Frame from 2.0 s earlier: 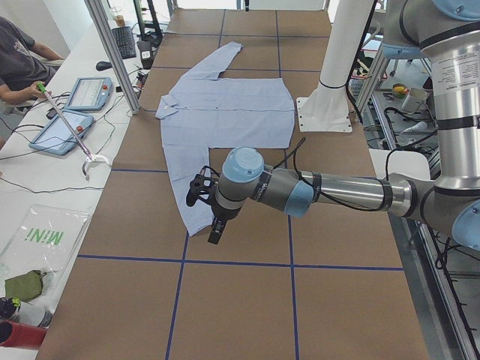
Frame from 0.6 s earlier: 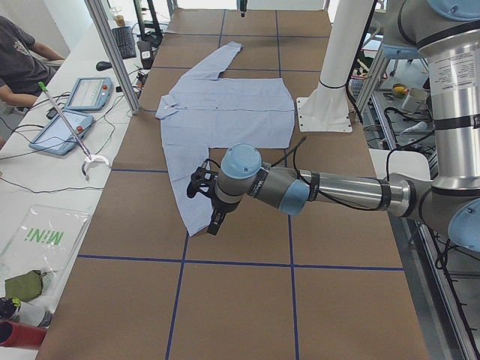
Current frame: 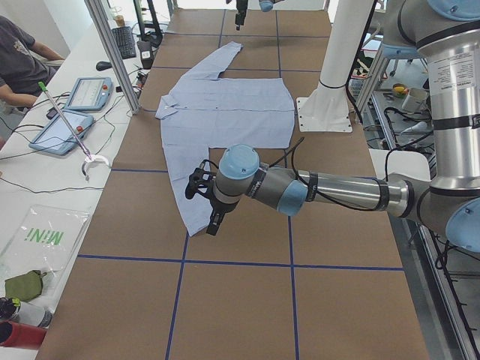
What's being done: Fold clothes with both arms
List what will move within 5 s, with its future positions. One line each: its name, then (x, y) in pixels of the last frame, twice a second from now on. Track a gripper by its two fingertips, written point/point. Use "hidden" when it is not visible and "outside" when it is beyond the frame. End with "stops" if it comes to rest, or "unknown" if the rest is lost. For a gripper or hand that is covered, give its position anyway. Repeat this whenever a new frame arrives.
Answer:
robot's left gripper: (211, 230)/(221, 206) (209, 229)/(218, 204) (207, 226)/(216, 201) (206, 225)/(216, 201) (206, 225)/(216, 200) (208, 222)/(218, 198) stops
robot's right gripper: (238, 31)/(242, 26) (237, 39)/(242, 34) (238, 43)/(243, 38) (238, 46)/(243, 42) (239, 47)/(242, 44) (239, 46)/(239, 46) (232, 44)/(232, 44) (220, 55)/(220, 55) (209, 81)/(209, 81) (199, 97)/(199, 97) (199, 105)/(199, 105)

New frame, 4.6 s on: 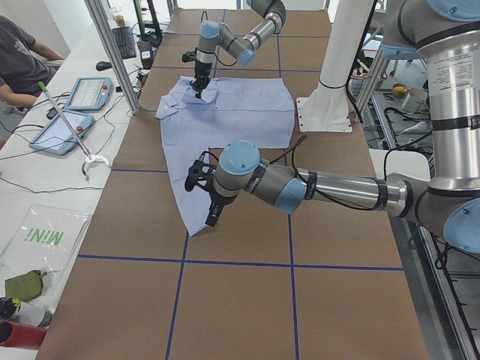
robot's left gripper: (210, 220)/(220, 196) (210, 220)/(220, 196) (210, 219)/(220, 195) (211, 218)/(219, 194) (202, 227)/(205, 205) (203, 228)/(205, 210) (209, 229)/(211, 214) (210, 229)/(211, 217) (208, 226)/(209, 219) (202, 197)/(203, 197) (192, 143)/(192, 143)
robot's right gripper: (198, 98)/(198, 98) (200, 106)/(200, 106) (200, 111)/(202, 110) (198, 112)/(208, 108) (196, 98)/(206, 95) (203, 75)/(211, 72) (205, 66)/(212, 63) (205, 66)/(212, 62) (205, 66)/(212, 62) (208, 61)/(215, 58) (213, 46)/(219, 42)

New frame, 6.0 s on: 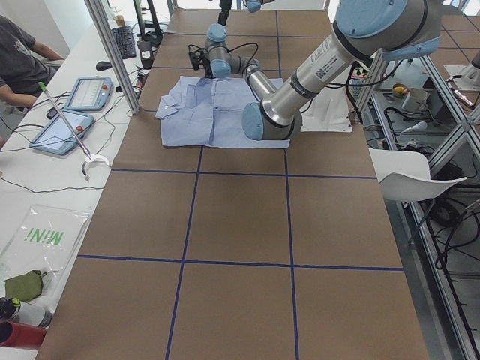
robot's left gripper: (207, 77)/(207, 77) (212, 76)/(212, 76) (215, 76)/(211, 67) (220, 80)/(215, 65) (227, 99)/(226, 83) (226, 116)/(226, 99) (225, 124)/(224, 107) stops
robot's right gripper: (221, 31)/(224, 26) (221, 31)/(225, 26) (222, 30)/(226, 26) (228, 36)/(233, 32) (245, 54)/(251, 51) (263, 70)/(270, 66) (274, 77)/(281, 73) (275, 80)/(282, 76) stops

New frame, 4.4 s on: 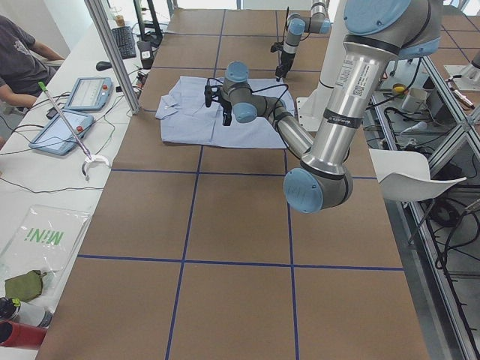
robot's left gripper: (224, 124)/(224, 107) (225, 124)/(224, 107) (225, 124)/(224, 106) (225, 121)/(224, 104) (234, 123)/(232, 106) (251, 136)/(246, 120) (273, 146)/(266, 131) (282, 148)/(275, 135) (284, 150)/(278, 139) (286, 151)/(280, 141) (287, 151)/(282, 142)

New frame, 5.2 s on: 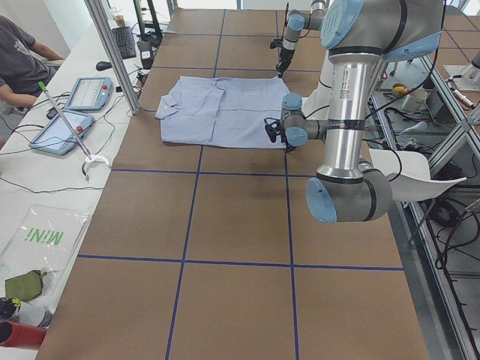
light blue shirt: (227, 112) (226, 111) (226, 111) (225, 111) (221, 110) (217, 109) (213, 108) (208, 108) (207, 109) stops
robot's left gripper: (288, 151)/(283, 142) (287, 150)/(284, 145) (286, 141)/(286, 141) (286, 139)/(286, 139) (289, 130)/(289, 130) (282, 112)/(282, 112) (256, 101)/(256, 101) (241, 96)/(241, 96) (232, 101)/(232, 100) (212, 109)/(212, 109) (191, 120)/(191, 120)
robot's right gripper: (280, 77)/(280, 77) (280, 77)/(280, 77) (279, 77)/(279, 77) (279, 76)/(279, 76) (283, 72)/(283, 72) (275, 64)/(275, 64) (255, 49)/(255, 49) (247, 43)/(248, 43) (236, 44)/(236, 44) (221, 50)/(221, 50) (208, 58)/(209, 58)

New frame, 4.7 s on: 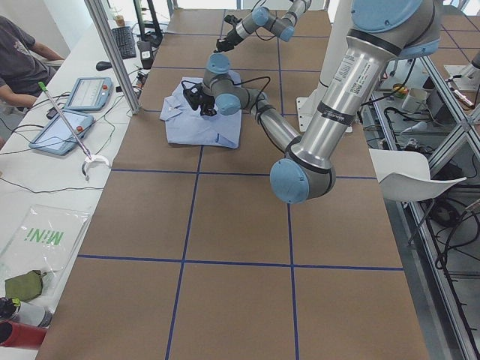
robot's left gripper: (202, 115)/(202, 115) (185, 124)/(185, 123) (175, 130)/(175, 130) (170, 139)/(170, 138) (165, 145)/(162, 135) (170, 147)/(166, 130) (175, 147)/(173, 129) stops
robot's right gripper: (214, 54)/(215, 54) (204, 61)/(204, 61) (199, 65)/(199, 65) (194, 71)/(194, 71) (182, 69)/(186, 68) (180, 65)/(192, 64) (212, 67)/(223, 66) (228, 75)/(238, 74) (229, 79)/(238, 77) (229, 81)/(237, 79) (230, 81)/(234, 80)

